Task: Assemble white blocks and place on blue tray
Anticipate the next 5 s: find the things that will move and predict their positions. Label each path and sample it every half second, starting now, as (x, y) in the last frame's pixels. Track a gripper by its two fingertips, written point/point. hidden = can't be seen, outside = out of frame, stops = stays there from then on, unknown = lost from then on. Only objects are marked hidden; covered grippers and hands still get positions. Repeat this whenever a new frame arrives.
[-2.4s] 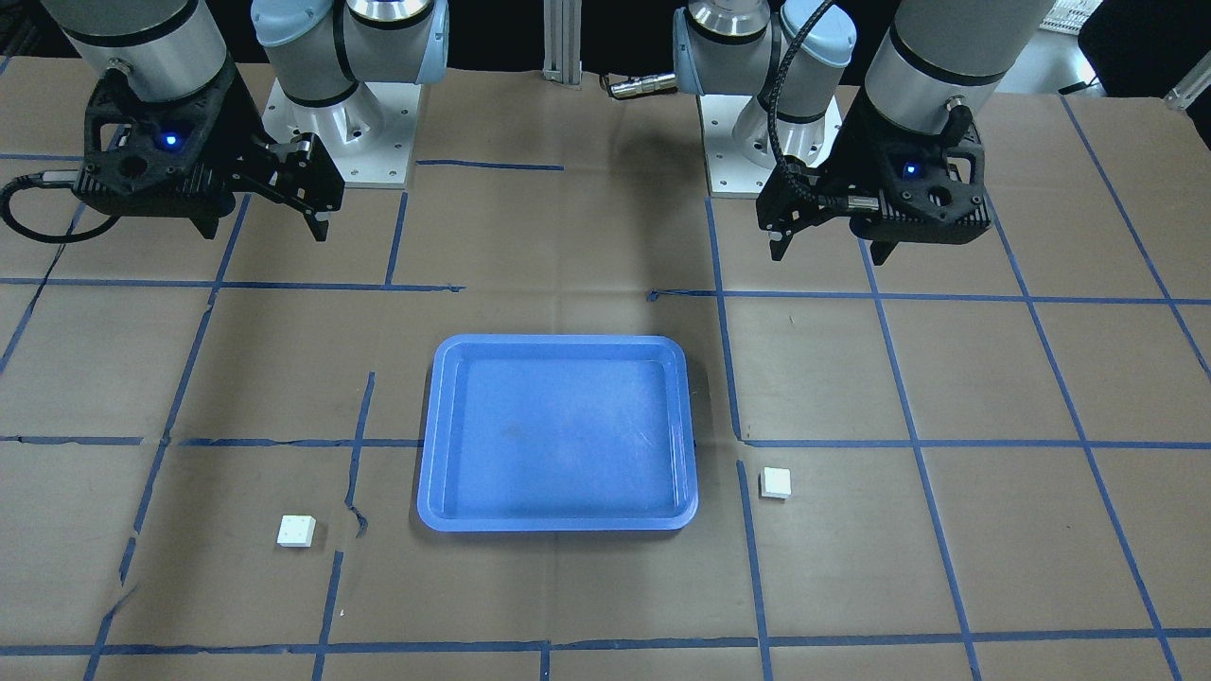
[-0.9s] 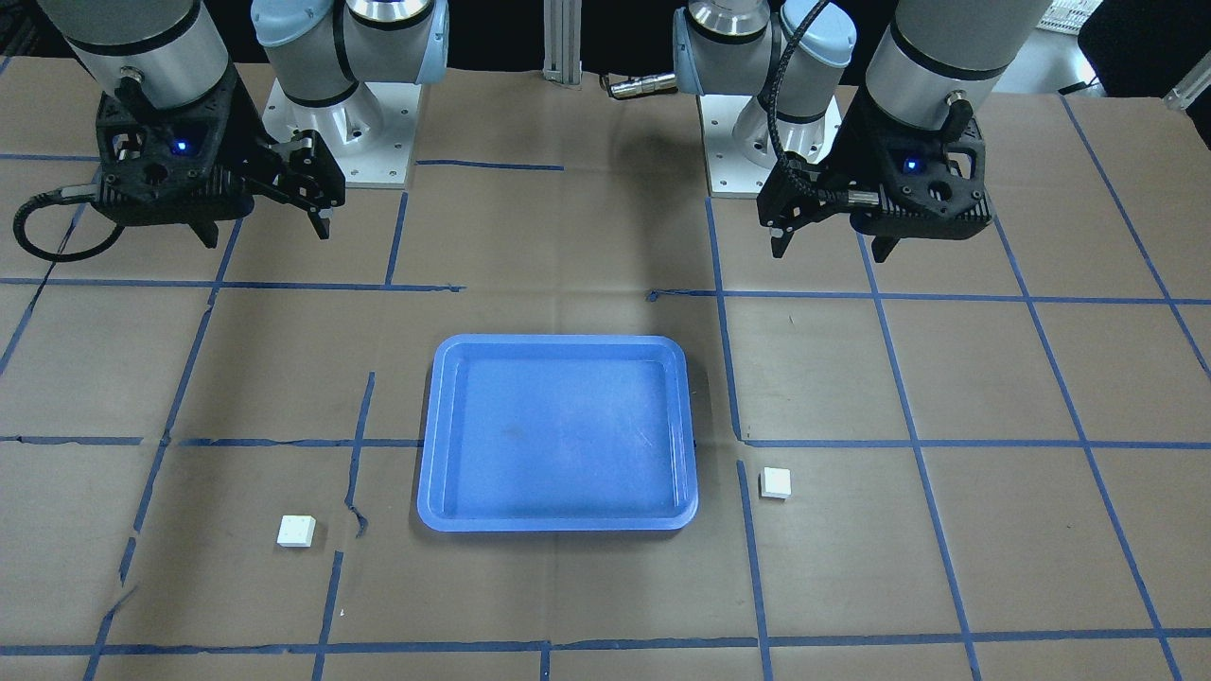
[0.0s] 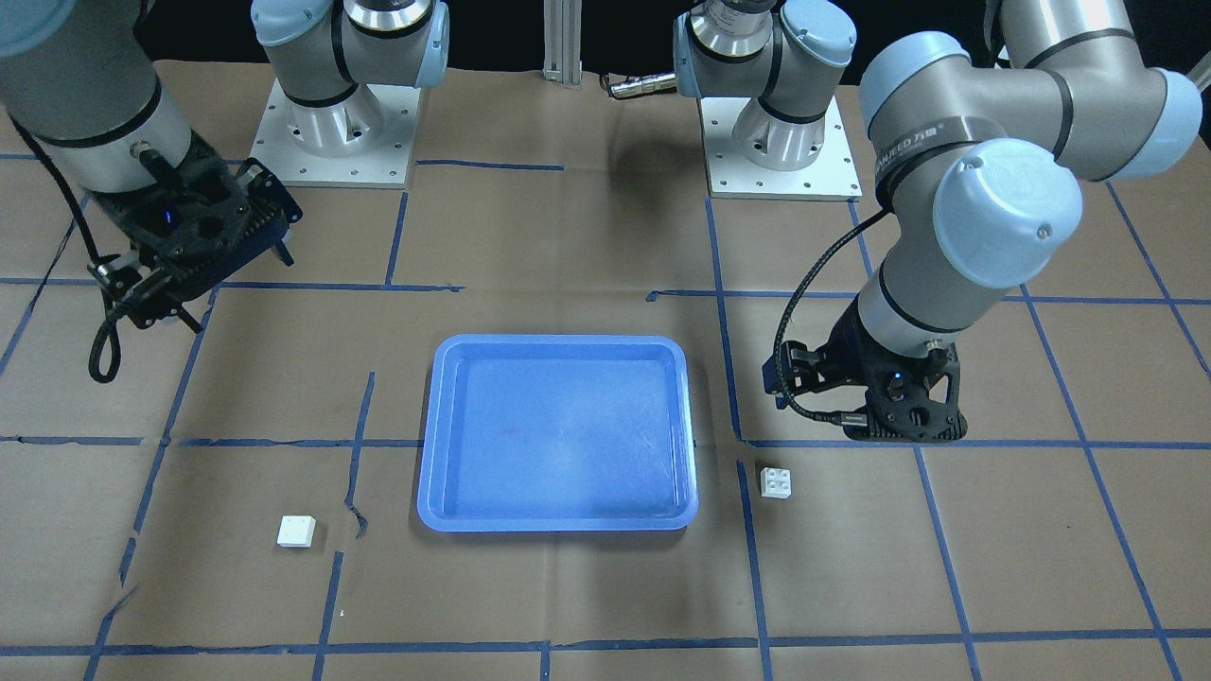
white studded block: (774, 482) hidden hidden hidden hidden (757, 492) hidden hidden hidden (596, 416) (592, 426)
white smooth block: (295, 532) (295, 532) (295, 532) (295, 532) (295, 532) (295, 532) (295, 532) (293, 531) (290, 529) (286, 528) (259, 531)
robot's left gripper: (870, 385)/(786, 385) (851, 453)/(776, 451) (838, 471)/(769, 465) (824, 470)/(764, 465) (811, 467)/(773, 464) (798, 467)/(772, 464) (709, 444)/(682, 441) (606, 398)/(579, 397) (600, 399)/(578, 386) (598, 407)/(586, 384) (597, 411)/(593, 387)
robot's right gripper: (286, 264)/(202, 323) (208, 336)/(151, 419) (177, 419)/(150, 512) (227, 461)/(210, 551) (267, 476)/(247, 557) (296, 474)/(280, 548) (300, 485)/(287, 557) (304, 488)/(292, 557) (306, 500)/(297, 551) (298, 514)/(293, 542) (270, 522)/(262, 551)

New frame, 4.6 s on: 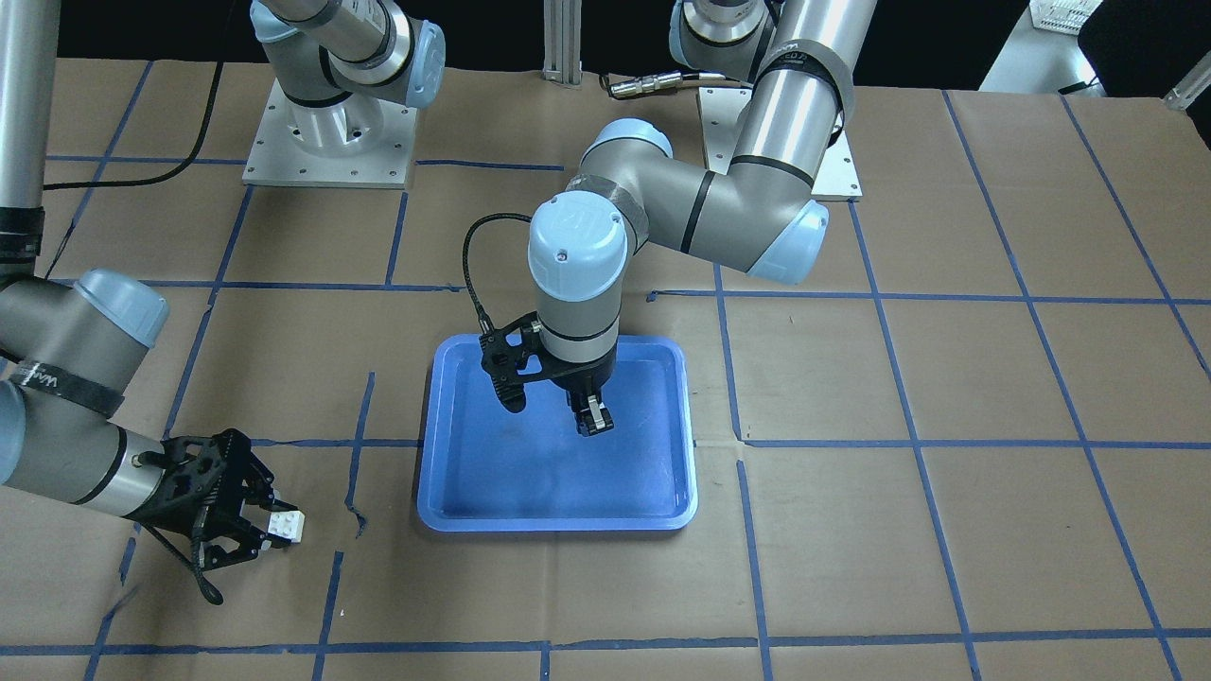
white studded block: (596, 416) (590, 429) (577, 431) stops
white smooth block: (286, 528) (252, 532) (271, 472) (282, 445) (298, 438) (350, 425) (415, 427) (482, 432) (539, 435) stops
robot's left gripper: (597, 407)/(588, 384) (597, 413)/(593, 389) (585, 411)/(582, 381) (577, 419)/(573, 356) (603, 399)/(588, 333) (690, 325)/(648, 260) (813, 235)/(739, 187) (876, 193)/(779, 180) (904, 192)/(806, 196) stops
robot's right gripper: (294, 515)/(289, 543) (265, 517)/(256, 547) (275, 460)/(266, 491) (296, 431)/(287, 461) (299, 428)/(291, 457) (356, 414)/(350, 442) (443, 405)/(438, 432) (520, 410)/(515, 435) (546, 428)/(540, 452) stops

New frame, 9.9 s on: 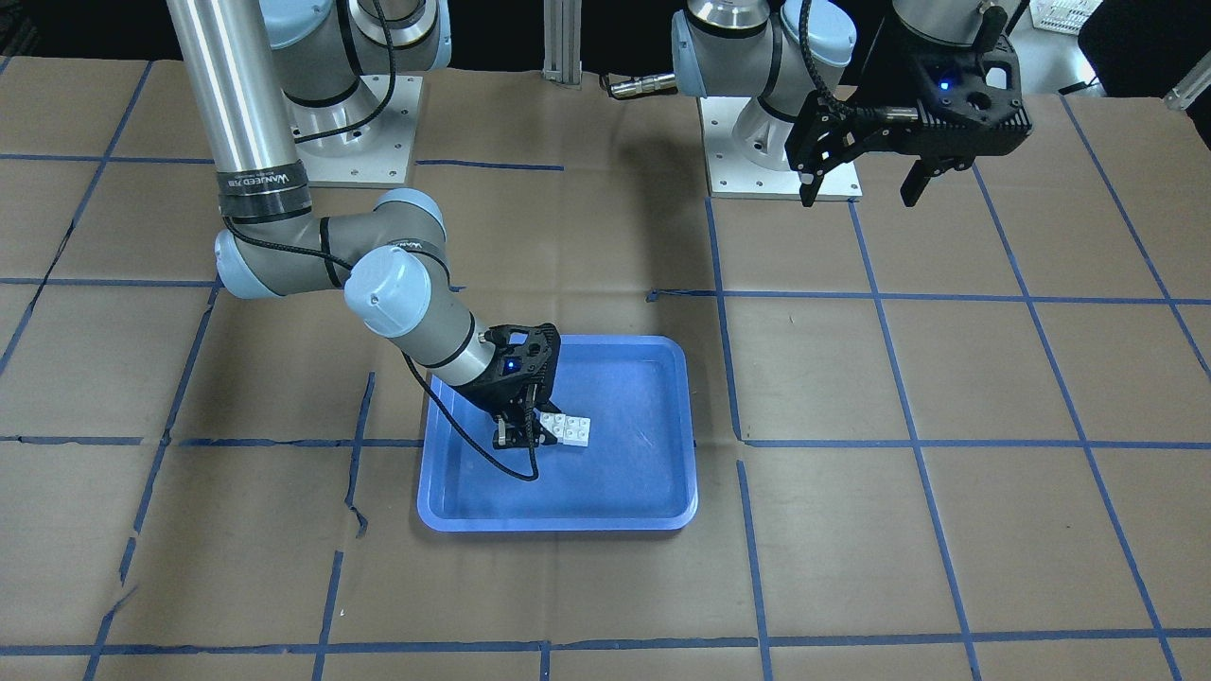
robot's right gripper: (558, 417)/(554, 441) (559, 417)/(555, 441) (562, 411)/(557, 443) (561, 402)/(552, 453) (541, 392)/(525, 456) (478, 355)/(440, 421) (406, 320)/(332, 366) (347, 273)/(249, 287) (312, 226)/(209, 222) (335, 228)/(234, 222) (338, 236)/(239, 230)

